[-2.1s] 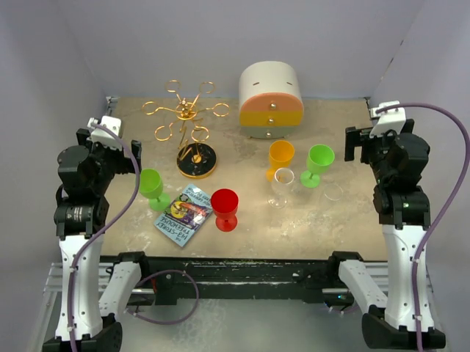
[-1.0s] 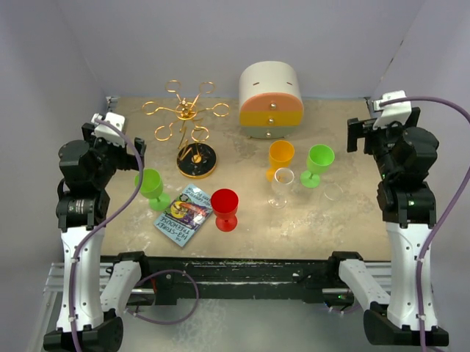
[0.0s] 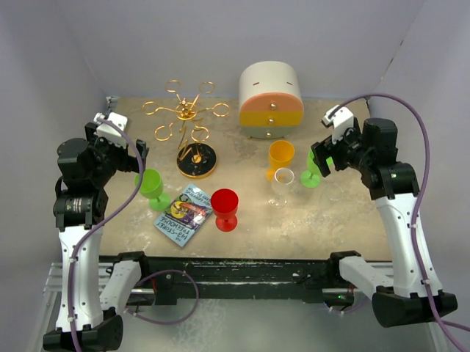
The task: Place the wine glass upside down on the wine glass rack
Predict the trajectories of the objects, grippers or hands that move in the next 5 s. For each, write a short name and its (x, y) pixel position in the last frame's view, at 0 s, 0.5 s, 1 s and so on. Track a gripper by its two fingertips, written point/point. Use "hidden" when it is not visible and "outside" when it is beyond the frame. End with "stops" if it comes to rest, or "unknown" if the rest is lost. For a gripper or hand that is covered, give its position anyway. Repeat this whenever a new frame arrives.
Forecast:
clear champagne flute: (328, 204) (328, 204) (328, 204) (328, 204) (329, 188) (318, 159) (282, 101) (251, 86) stops
robot's left gripper: (118, 137)/(148, 147) (117, 137)/(148, 147) (116, 138)/(146, 148) (113, 137)/(144, 147) (113, 137)/(144, 146) (109, 113)/(142, 124) (127, 82)/(157, 96) (183, 80)/(203, 92) (200, 84)/(208, 89) (206, 86)/(212, 89) (211, 87)/(215, 89)
robot's right gripper: (315, 159)/(338, 142) (332, 179)/(353, 166) (336, 188)/(345, 183) (336, 188)/(337, 187) (342, 175)/(342, 174) (335, 147)/(336, 146) (307, 87)/(307, 87) (280, 73)/(280, 73) stops

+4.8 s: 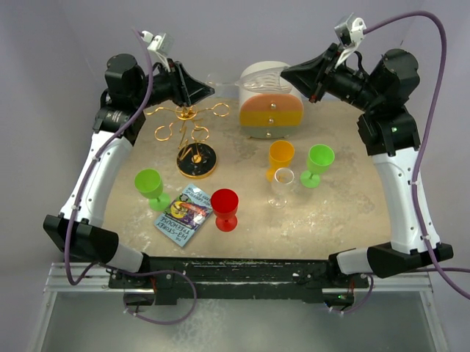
clear champagne flute: (253, 82) (251, 86) (224, 82) (177, 66) (126, 43) (151, 73) (176, 82) (181, 86) (183, 90) (182, 96) (180, 101)
robot's left gripper: (209, 87)/(214, 89) (214, 87)/(214, 87) (196, 83)/(196, 83) (129, 65)/(129, 65) (79, 37)/(79, 37) (117, 34)/(117, 34) (161, 52)/(161, 52) (177, 57)/(177, 57) (179, 65)/(179, 65) (177, 71)/(177, 71) (176, 77)/(176, 77)
robot's right gripper: (282, 71)/(282, 71) (280, 74)/(281, 74) (277, 87)/(293, 67) (291, 91)/(316, 67) (288, 121)/(311, 102) (301, 127)/(326, 110) (302, 134)/(325, 118) stops

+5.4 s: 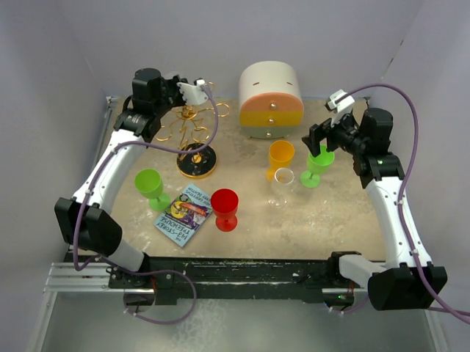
robot's left gripper: (175, 82)/(175, 82) (171, 83)/(171, 84) (173, 86)/(173, 86) (173, 85)/(174, 87) (172, 83)/(174, 88) (167, 82)/(171, 88) (163, 83)/(167, 91) (158, 78)/(167, 93) (150, 76)/(163, 96) (132, 71)/(157, 95) (124, 82)/(155, 100)
robot's right gripper: (303, 137)/(325, 122) (303, 137)/(326, 121) (304, 137)/(326, 121) (304, 137)/(326, 122) (304, 136)/(327, 121) (304, 136)/(326, 121) (304, 136)/(326, 121) (304, 136)/(326, 121) (304, 136)/(326, 121) (310, 133)/(335, 117) (319, 148)/(341, 135)

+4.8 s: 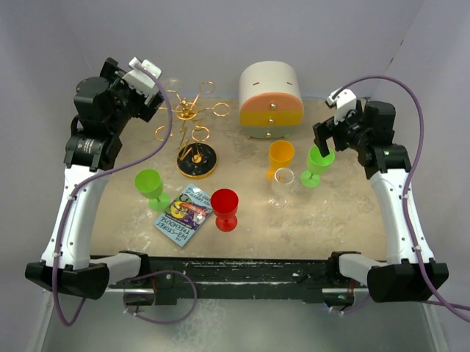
green plastic wine glass: (317, 165) (317, 165) (319, 165) (321, 166) (331, 130) (292, 101) (261, 90) (249, 90) (243, 94) (238, 101) (234, 108)
robot's left gripper: (122, 73)/(153, 93) (123, 89)/(154, 107) (120, 97)/(151, 114) (117, 97)/(148, 113) (120, 99)/(151, 113) (140, 98)/(166, 109) (176, 99)/(196, 113) (192, 95)/(206, 106) (203, 98)/(211, 103) (206, 99)/(209, 101) (206, 100)/(206, 100)
robot's right gripper: (315, 140)/(341, 124) (322, 151)/(339, 142) (328, 154)/(337, 150) (332, 155)/(333, 155) (346, 121)/(346, 121) (310, 88)/(311, 88) (280, 74)/(280, 73) (272, 77)/(272, 76) (264, 80)/(265, 80) (261, 84)/(261, 84) (258, 94)/(261, 89)

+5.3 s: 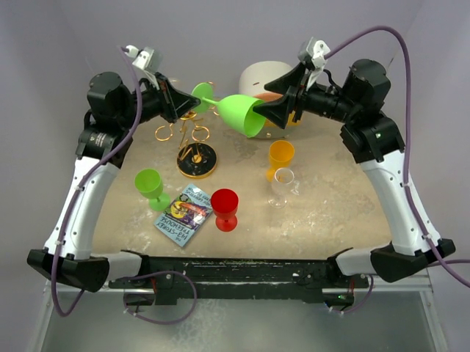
green plastic wine glass: (232, 111) (191, 91) (107, 77) (105, 90) (115, 100) (140, 101) (152, 100) (160, 104) (165, 111) (166, 116) (165, 119)
robot's left gripper: (199, 99)/(199, 99) (154, 85)/(154, 85) (69, 87)/(69, 87) (45, 89)/(45, 89) (97, 87)/(97, 87) (128, 84)/(128, 84) (141, 82)/(141, 82) (150, 84)/(150, 84) (156, 92)/(156, 92) (157, 95)/(157, 95) (157, 98)/(157, 98)
robot's right gripper: (254, 106)/(264, 86) (278, 114)/(296, 84) (299, 119)/(320, 102) (308, 135)/(330, 119) (306, 143)/(327, 127) (305, 151)/(325, 135) stops

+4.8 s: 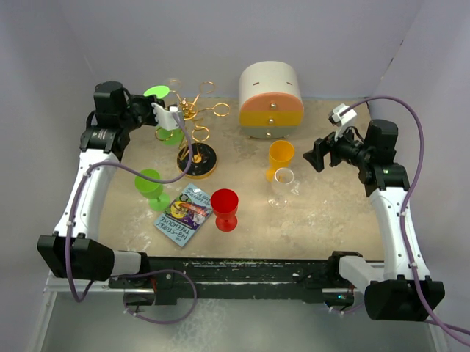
green plastic wine glass: (166, 117) (165, 121) (163, 127) (158, 130) (154, 132) (153, 130) stops
robot's left gripper: (157, 97)/(157, 97) (155, 101)/(155, 101) (154, 108)/(154, 108) (150, 110)/(150, 110) (146, 112)/(146, 112) (144, 114)/(144, 117) (142, 116)/(144, 122) (141, 114)/(144, 128) (137, 109)/(144, 134) (132, 112)/(142, 140) (124, 115)/(138, 144)
robot's right gripper: (304, 154)/(323, 139) (304, 154)/(323, 139) (304, 154)/(323, 139) (304, 154)/(324, 139) (304, 154)/(325, 139) (305, 154)/(325, 139) (305, 154)/(325, 139) (305, 154)/(326, 139) (306, 153)/(327, 139) (307, 155)/(326, 140) (292, 167)/(305, 152)

